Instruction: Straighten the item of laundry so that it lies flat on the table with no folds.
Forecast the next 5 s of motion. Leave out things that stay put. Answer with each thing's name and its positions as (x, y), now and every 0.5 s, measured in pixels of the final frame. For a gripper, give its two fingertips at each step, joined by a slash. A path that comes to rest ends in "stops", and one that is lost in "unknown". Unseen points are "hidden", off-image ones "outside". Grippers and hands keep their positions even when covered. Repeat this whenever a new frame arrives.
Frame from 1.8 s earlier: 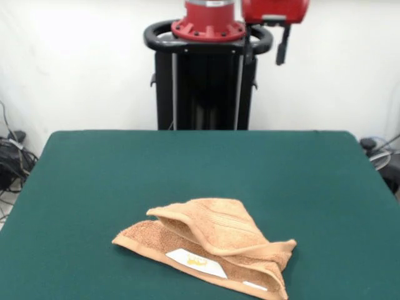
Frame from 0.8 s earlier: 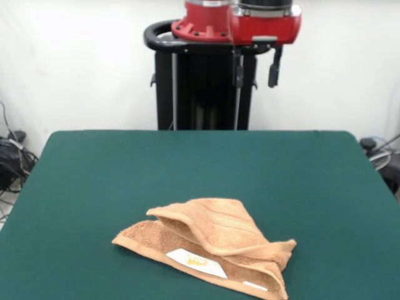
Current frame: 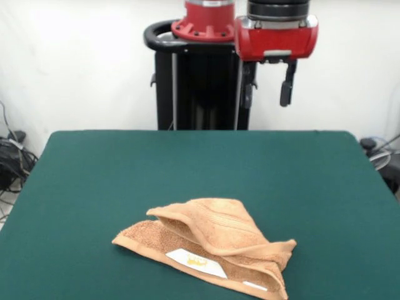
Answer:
gripper: (284, 102)/(256, 104) (276, 125)/(247, 128) (263, 151)/(232, 154) (245, 174)/(212, 177) (222, 190)/(190, 193) (216, 202)/(184, 206) (232, 220)/(201, 230) (234, 227)/(205, 238) (236, 230)/(208, 242) (237, 231)/(209, 243) (239, 233)/(211, 245)

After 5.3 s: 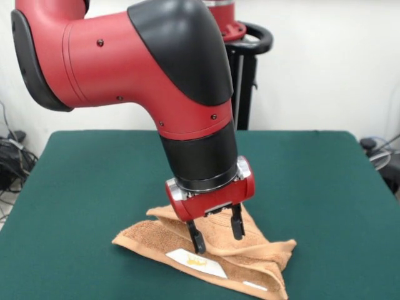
gripper: (240, 236)/(213, 248) (242, 243)/(214, 254) (245, 248)/(217, 260) (250, 249)/(224, 261) (242, 250)/(217, 262) (240, 248)/(217, 259) (245, 236)/(223, 248) (246, 237)/(225, 248) (234, 247)/(224, 252) (229, 251)/(229, 251) (235, 240)/(235, 240)

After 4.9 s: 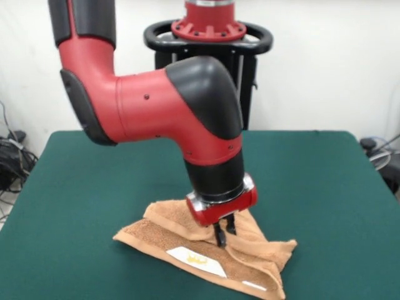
peach towel: (213, 240) (218, 233) (222, 226) (227, 220) (231, 215) (236, 210) (240, 207) (242, 204) (247, 200) (270, 190) (283, 190)
gripper: (233, 243)/(233, 243) (247, 222)/(247, 222) (249, 208)/(249, 208) (254, 203)/(254, 203) (253, 196)/(253, 196) (259, 188)/(259, 188) (264, 184)/(264, 184) (266, 182)/(266, 182) (276, 171)/(276, 171) (302, 157)/(302, 157) (313, 150)/(309, 151)

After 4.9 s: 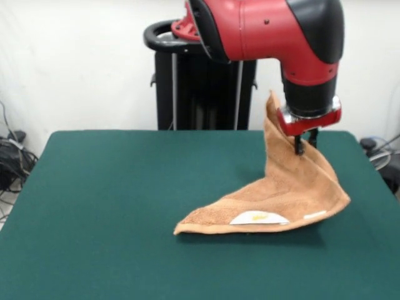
peach towel: (283, 186) (284, 201) stops
gripper: (309, 150)/(309, 150) (321, 153)/(300, 159) (321, 156)/(301, 161) (329, 160)/(307, 165) (334, 170)/(312, 173) (351, 181)/(326, 179) (362, 192)/(336, 187) (365, 204)/(338, 198) (346, 230)/(320, 223) (335, 236)/(311, 228) (338, 234)/(313, 227)

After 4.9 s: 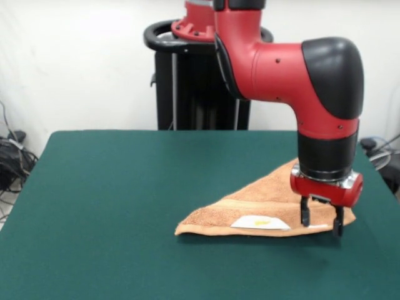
gripper: (338, 234)/(313, 227) (350, 235)/(325, 228) (361, 240)/(336, 233) (359, 237)/(335, 230) (360, 236)/(335, 230) (360, 238)/(336, 231) (355, 234)/(354, 234) (355, 235)/(355, 235) (354, 227)/(354, 226) (377, 226)/(351, 221) (374, 229)/(349, 224)

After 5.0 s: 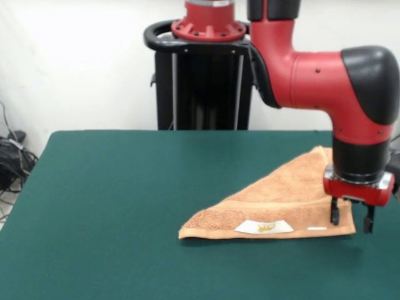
gripper: (373, 229)/(348, 224) (351, 236)/(328, 230) (352, 236)/(328, 230) (352, 236)/(328, 230) (352, 237)/(328, 231) (353, 237)/(329, 232) (353, 237)/(329, 232) (348, 237)/(330, 233) (333, 234)/(333, 234) (334, 234)/(334, 234) (361, 240)/(336, 236)

